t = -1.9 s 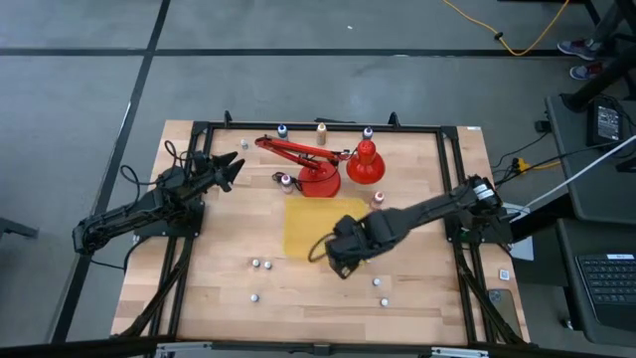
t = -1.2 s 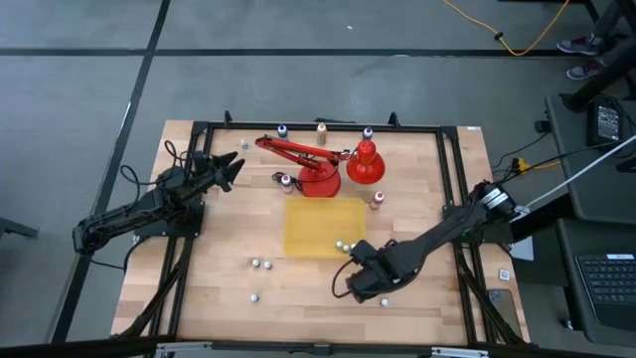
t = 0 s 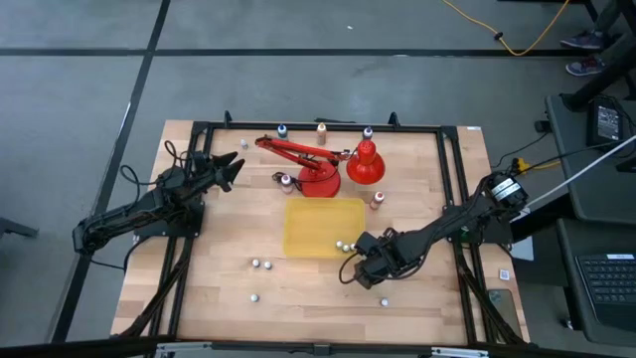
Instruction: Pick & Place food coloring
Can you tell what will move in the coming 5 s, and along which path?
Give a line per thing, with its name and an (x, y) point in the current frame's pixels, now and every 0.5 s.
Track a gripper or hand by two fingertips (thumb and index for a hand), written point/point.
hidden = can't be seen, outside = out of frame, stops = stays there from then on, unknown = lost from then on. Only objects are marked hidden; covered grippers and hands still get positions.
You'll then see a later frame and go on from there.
robot's right gripper: (362, 263)/(371, 251) (363, 264)/(372, 252) (362, 264)/(372, 253) (365, 262)/(369, 257) (367, 265)/(370, 261) (359, 256)/(361, 252) (339, 239)/(340, 235) (329, 240)/(330, 237) (329, 244)/(330, 241) (329, 249)/(332, 241) (334, 242)/(339, 234)

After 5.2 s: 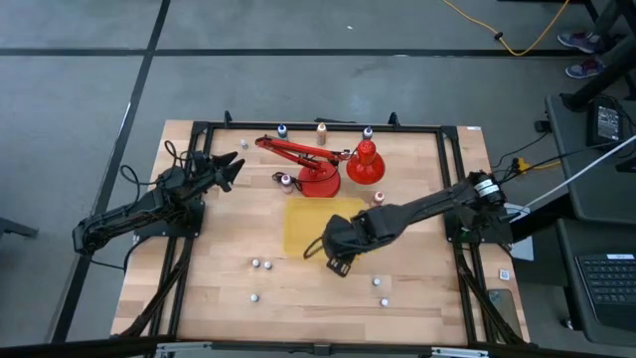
robot's right gripper: (339, 251)/(345, 242) (361, 279)/(374, 265) (370, 286)/(383, 274) (368, 288)/(380, 275) (372, 287)/(379, 280) (376, 284)/(379, 279) (374, 273)/(377, 267) (352, 234)/(355, 229) (341, 231)/(343, 226) (336, 238)/(339, 233) (333, 240)/(337, 233)

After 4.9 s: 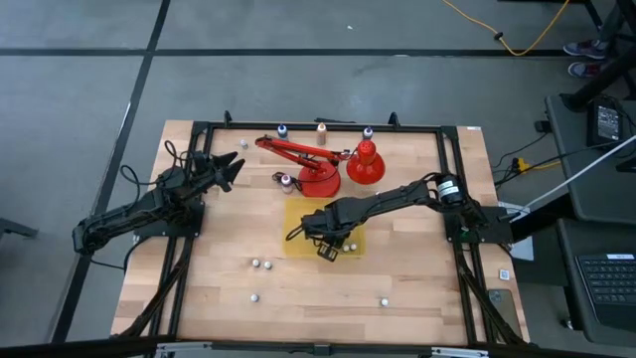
robot's right gripper: (334, 239)/(337, 233) (332, 238)/(337, 230) (342, 241)/(348, 232) (361, 278)/(373, 264) (379, 303)/(392, 289) (376, 309)/(387, 296) (376, 309)/(385, 300) (380, 308)/(382, 305) (366, 283)/(368, 279) (345, 251)/(347, 246) (325, 240)/(327, 236)

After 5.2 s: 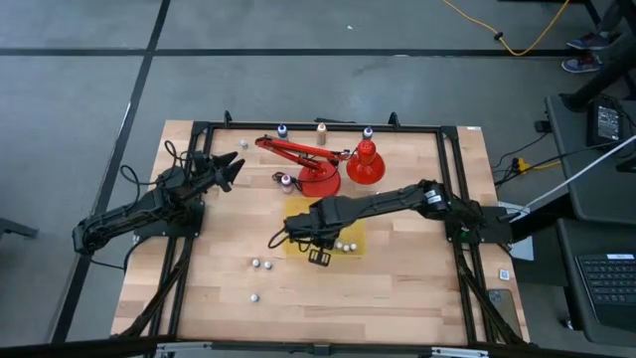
robot's right gripper: (324, 240)/(326, 235) (321, 244)/(322, 239) (322, 246)/(324, 239) (318, 246)/(322, 233) (317, 227)/(322, 214) (329, 160)/(336, 142) (358, 101)/(371, 86) (377, 75)/(390, 62) (394, 73)/(407, 61) (399, 78)/(414, 72) (403, 78)/(418, 72)

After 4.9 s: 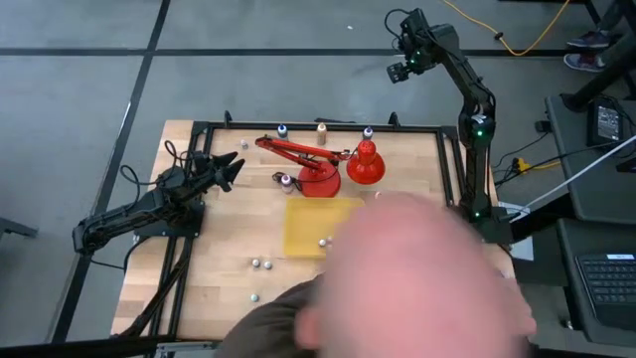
dark food coloring bottle: (368, 135) (368, 135) (368, 135) (368, 135) (368, 135) (367, 133) (365, 125) (365, 115) (365, 107) (356, 111) (344, 144)
human hand on the right: outside outside (429, 313)/(457, 308) (407, 314)/(434, 311) (404, 312)/(431, 309) (407, 310)/(433, 307) (415, 309)/(442, 306) (433, 317)/(459, 313) outside outside outside
robot's right gripper: (403, 78)/(418, 72) (387, 88)/(402, 85) (365, 114)/(379, 111) (359, 133)/(372, 129) (360, 140)/(373, 136) (363, 138)/(370, 136) (361, 128)/(369, 126) (364, 114)/(371, 112) (365, 106)/(372, 102) (358, 111)/(364, 105) (347, 148)/(351, 139)

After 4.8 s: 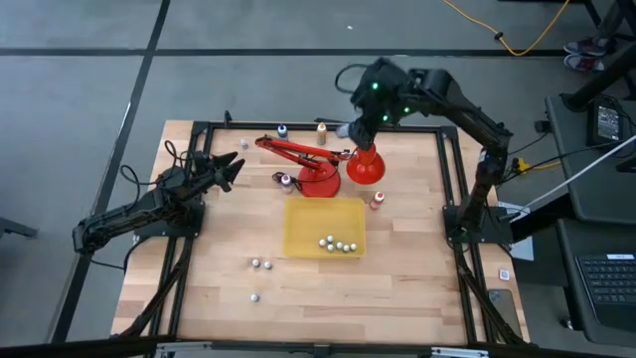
dark food coloring bottle: (347, 129) (341, 167) (337, 201) (343, 213) (349, 211) (350, 212) (351, 213) hidden hidden hidden (351, 213)
robot's right gripper: (351, 131)/(357, 124) (342, 174)/(345, 165) (340, 208)/(343, 199) (347, 218)/(349, 210) (354, 217)/(356, 208) (352, 215)/(355, 206) (352, 217)/(354, 207) (345, 212)/(349, 199) (347, 207)/(354, 194) (353, 201)/(365, 193) (368, 197)/(380, 190)

